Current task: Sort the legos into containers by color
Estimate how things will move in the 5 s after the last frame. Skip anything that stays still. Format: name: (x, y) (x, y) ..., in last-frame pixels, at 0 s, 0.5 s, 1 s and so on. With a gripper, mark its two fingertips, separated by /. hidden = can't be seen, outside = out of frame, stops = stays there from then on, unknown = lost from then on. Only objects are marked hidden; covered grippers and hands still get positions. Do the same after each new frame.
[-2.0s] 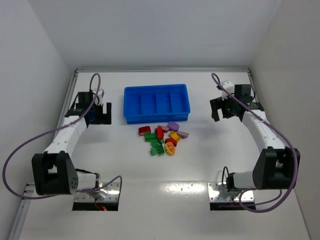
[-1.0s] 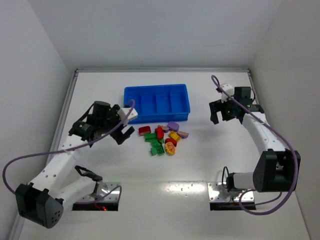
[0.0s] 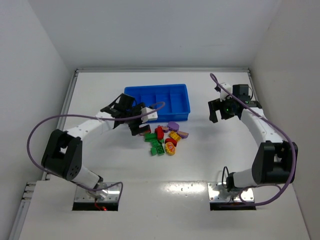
red rounded brick: (145, 130) (145, 130) (145, 130) (145, 130) (145, 130) (142, 118) (137, 106) hidden (133, 103) stops
robot's left gripper: (142, 117)/(145, 132) (145, 119)/(147, 132) (145, 123)/(147, 135) (146, 124)/(147, 134) (146, 128)/(146, 133) (142, 116)/(143, 122) (131, 104)/(135, 108) (128, 95)/(136, 101) (103, 79)/(119, 82) (86, 96)/(104, 96) (84, 99)/(103, 99)
robot's right gripper: (210, 118)/(226, 113) (211, 119)/(226, 113) (211, 120)/(226, 114) (210, 120)/(225, 114) (210, 119)/(225, 113) (209, 114)/(223, 109) (191, 98)/(203, 92) (178, 114)/(187, 104) (165, 121)/(172, 114) (159, 128)/(171, 122) (156, 134)/(166, 129)

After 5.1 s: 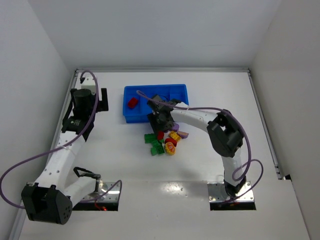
red rectangular brick: (160, 133) (158, 128) (131, 88) (135, 105) hidden hidden hidden hidden hidden hidden hidden
robot's left gripper: (84, 99)/(103, 99) (82, 100)/(101, 99) (82, 102)/(101, 101) (83, 101)/(102, 101) (103, 98)/(118, 105) (147, 106)/(152, 117) (154, 124)/(153, 135) (156, 127)/(156, 134) (156, 131)/(156, 137) (157, 128)/(157, 135) (165, 130)/(164, 138)
robot's right gripper: (157, 133)/(166, 130) (156, 124)/(159, 123) (128, 85)/(131, 84) (131, 100)/(138, 97) (134, 99)/(146, 92) (194, 82)/(211, 77) (210, 101)/(228, 98) (215, 101)/(232, 99) stops

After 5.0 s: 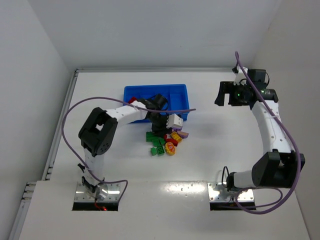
red curved brick: (165, 136) (164, 137) (163, 137) (152, 100) (135, 99) (132, 109) stops
small green brick: (156, 143) (156, 143) (151, 146) stops
robot's left gripper: (165, 130)/(164, 138) (164, 132)/(163, 140) (160, 136)/(160, 140) (154, 100)/(155, 104) (131, 103)/(135, 105) (129, 97)/(137, 100) (111, 78)/(126, 81) (109, 88)/(124, 92) (105, 88)/(119, 91) (102, 91)/(117, 94) (103, 91)/(118, 94)
robot's right gripper: (216, 102)/(233, 102) (216, 103)/(233, 103) (216, 103)/(233, 103) (208, 103)/(223, 103) (189, 97)/(203, 94) (185, 111)/(196, 103) (190, 146)/(191, 141) (189, 153)/(189, 147) (179, 150)/(181, 144) (174, 148)/(175, 143) (172, 147)/(173, 142)

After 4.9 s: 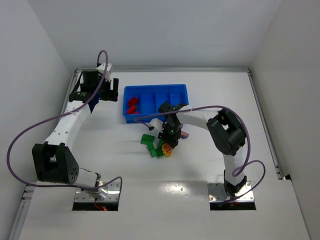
red half-round brick: hidden (168, 142) (149, 101) (137, 101) hidden hidden hidden hidden hidden hidden hidden
yellow oval brick with orange print: (167, 150) (166, 150) (166, 151) (166, 151) (166, 151) (166, 151) (166, 151) (166, 151) (166, 151) (167, 152) (167, 127)
robot's left gripper: (103, 91)/(118, 94) (102, 91)/(117, 94) (86, 90)/(104, 88) (82, 91)/(100, 89) (83, 95)/(101, 93) (93, 92)/(110, 95) (143, 119)/(147, 135) (161, 136)/(159, 152) (168, 141)/(163, 157) (169, 147)/(164, 160) (171, 140)/(170, 149)
robot's right gripper: (173, 147)/(174, 142) (172, 145)/(172, 141) (155, 106)/(156, 102) (139, 106)/(141, 103) (134, 113)/(138, 107) (145, 109)/(151, 101) (191, 117)/(202, 109) (210, 122)/(225, 118) (215, 125)/(230, 122) stops

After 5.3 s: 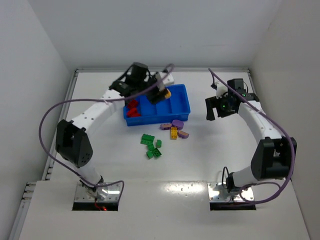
yellow oval brick with orange print: (166, 94) (151, 96) (148, 112) stops
purple brick with tan top: (183, 134) (183, 134) (183, 134) (183, 134) (183, 134) (186, 132) (190, 130) stops
robot's left gripper: (162, 90)/(166, 100) (143, 97)/(148, 103) (143, 96)/(151, 103) (121, 70)/(134, 77) (118, 81)/(131, 88) (117, 81)/(130, 88) (117, 86)/(130, 93) (117, 86)/(129, 93) (116, 86)/(128, 93) stops
robot's right gripper: (207, 118)/(221, 114) (188, 110)/(199, 103) (179, 121)/(186, 111) (174, 145)/(175, 140) (172, 144)/(174, 140) (178, 138)/(183, 132) (168, 136)/(175, 129) (166, 134)/(176, 129) (169, 132)/(178, 129) (172, 135)/(177, 133) (167, 127)/(172, 124)

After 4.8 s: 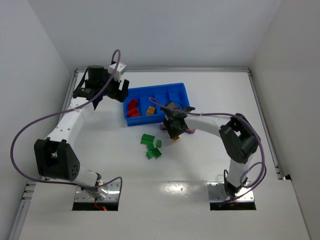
yellow rectangular brick: (174, 135) hidden hidden (149, 101) stops
purple brick with tan top: (190, 130) (190, 130) (190, 130) (190, 130) (190, 130) (190, 130) hidden hidden (167, 92) (164, 106) (164, 107)
robot's left gripper: (115, 87)/(128, 94) (103, 84)/(120, 88) (90, 82)/(108, 83) (96, 86)/(113, 89) (106, 85)/(121, 89) (108, 85)/(123, 89) (106, 86)/(121, 91) (106, 86)/(121, 91) (110, 88)/(125, 93) (117, 93)/(130, 100) (147, 111)/(151, 119)
robot's right gripper: (172, 137)/(177, 134) (151, 100)/(156, 97) (148, 102)/(153, 100) (146, 107)/(156, 100) (183, 124)/(193, 112) (191, 137)/(199, 127) (189, 132)/(192, 127) (189, 124)/(191, 121) (166, 96)/(168, 94) (161, 107)/(167, 103) (169, 89)/(181, 83)

